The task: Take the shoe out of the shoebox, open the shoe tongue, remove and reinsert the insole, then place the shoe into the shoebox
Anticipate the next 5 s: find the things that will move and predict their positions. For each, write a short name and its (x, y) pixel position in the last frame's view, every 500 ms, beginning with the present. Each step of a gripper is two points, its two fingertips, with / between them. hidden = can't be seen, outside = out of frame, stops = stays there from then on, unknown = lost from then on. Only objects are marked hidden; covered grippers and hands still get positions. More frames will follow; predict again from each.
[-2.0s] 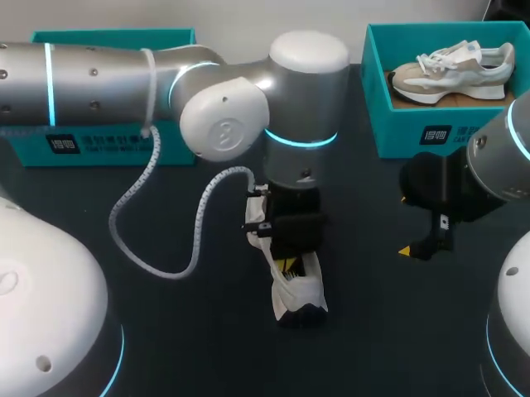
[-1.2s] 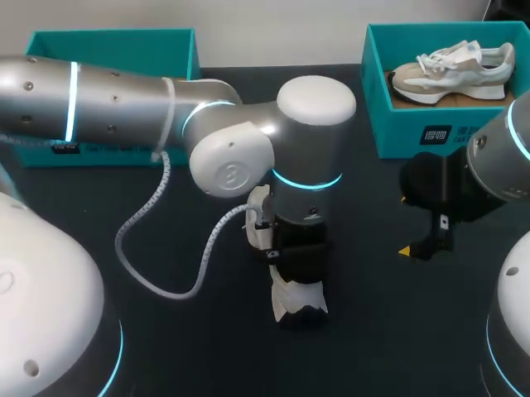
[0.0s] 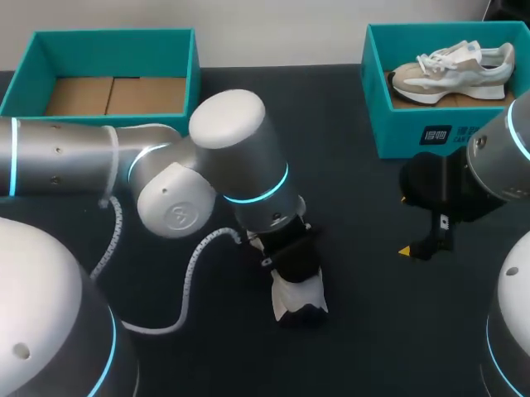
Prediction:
robot's left gripper: (303, 284)/(303, 284) (284, 274)/(283, 274) (286, 284)/(285, 285) (302, 286)/(302, 286) (301, 278)/(301, 279) (291, 259)/(290, 259) (301, 250)/(279, 257) (310, 244)/(266, 252) (308, 224)/(262, 230) (297, 202)/(262, 207) (286, 212)/(273, 213)

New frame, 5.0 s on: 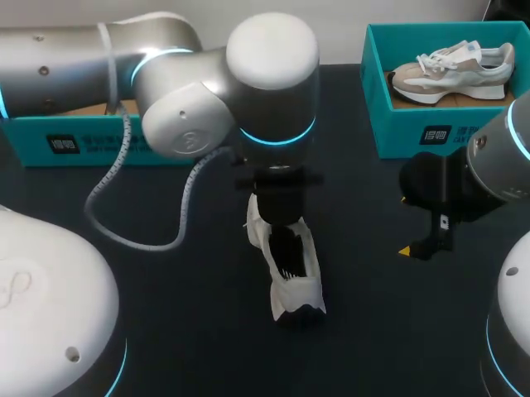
robot's left gripper: (286, 212)/(273, 213) (285, 229)/(277, 230) (284, 231)/(279, 232) (294, 248)/(287, 250) (288, 230)/(269, 245) (286, 231)/(268, 272) (278, 251)/(283, 298) (286, 279)/(293, 321) (293, 280)/(303, 322) (298, 288)/(306, 322) (302, 304)/(307, 324)

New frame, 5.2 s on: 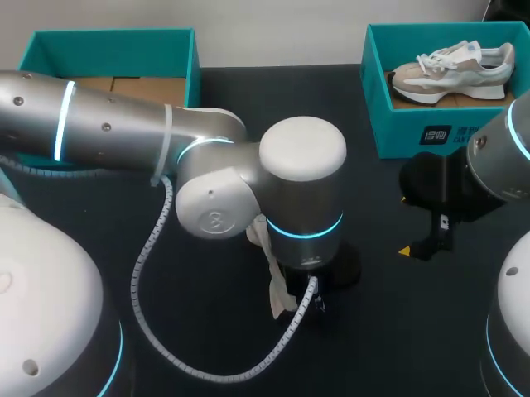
white and beige sneaker: (285, 252) (280, 232) (271, 200) (250, 161) (208, 125) (135, 83) (64, 58) (40, 50) (36, 44) (25, 30) (31, 26)
robot's left gripper: (304, 313)/(306, 322) (296, 304)/(297, 312) (274, 255)/(273, 263) (258, 228)/(256, 237) (200, 179)/(197, 187) (112, 133)/(107, 140) (29, 104)/(25, 110) (13, 100)/(8, 106) (2, 91)/outside (8, 75)/(4, 80) (11, 67)/(8, 72)

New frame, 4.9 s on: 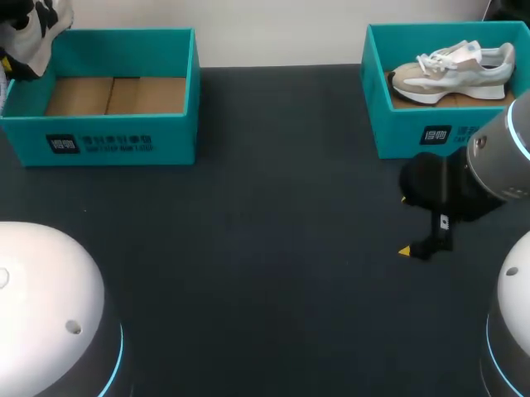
white and beige sneaker: (29, 26) (39, 26) (55, 31) (67, 45) (71, 50) (77, 52) (88, 65) (100, 81) (101, 92) (99, 106) (99, 117)
robot's left gripper: (11, 68)/(7, 73) (6, 69)/(0, 73) outside outside outside (7, 55)/outside (25, 70)/(17, 69) (39, 86)/(31, 84) (40, 100)/(32, 99) (38, 116)/(30, 115) (39, 129)/(31, 128)

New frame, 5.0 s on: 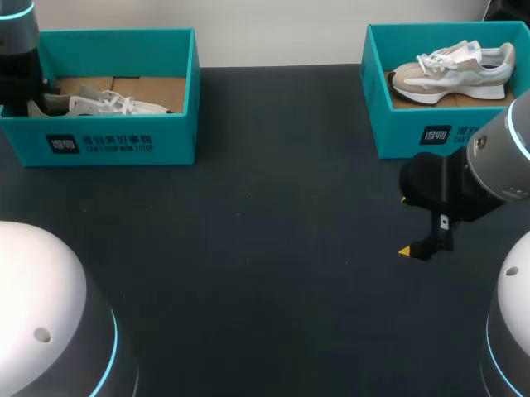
robot's left gripper: (39, 129)/(31, 128) (44, 137)/(34, 135) (48, 129)/(31, 128) (43, 122)/(26, 120) (45, 122)/(27, 120) (46, 116)/(15, 113) (45, 94)/(11, 94) (27, 98)/outside (23, 107)/outside stops
robot's right gripper: (405, 256)/(407, 210) (405, 256)/(407, 210) (405, 256)/(407, 210) (405, 256)/(407, 210) (405, 256)/(407, 210) (405, 256)/(407, 210) (405, 256)/(407, 210) (405, 256)/(407, 210) (409, 248)/(415, 204) (436, 194)/(462, 163) (433, 180)/(466, 154)

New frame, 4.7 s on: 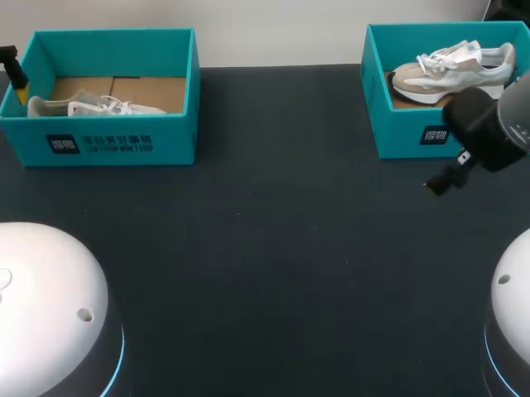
white and beige sneaker: (454, 74) (454, 74) (454, 74) (454, 74) (454, 74) (454, 74) (454, 74) (454, 74) (456, 65) (459, 55) (461, 45)
robot's right gripper: (429, 193)/(459, 164) (447, 150)/(486, 131) (463, 95)/(506, 97) (459, 89)/(502, 92) (494, 63)/outside (493, 52)/(522, 50) (499, 46)/(522, 45) (498, 62)/(518, 61) (496, 70)/(514, 69) (506, 72)/(510, 71) (518, 49)/(523, 49)

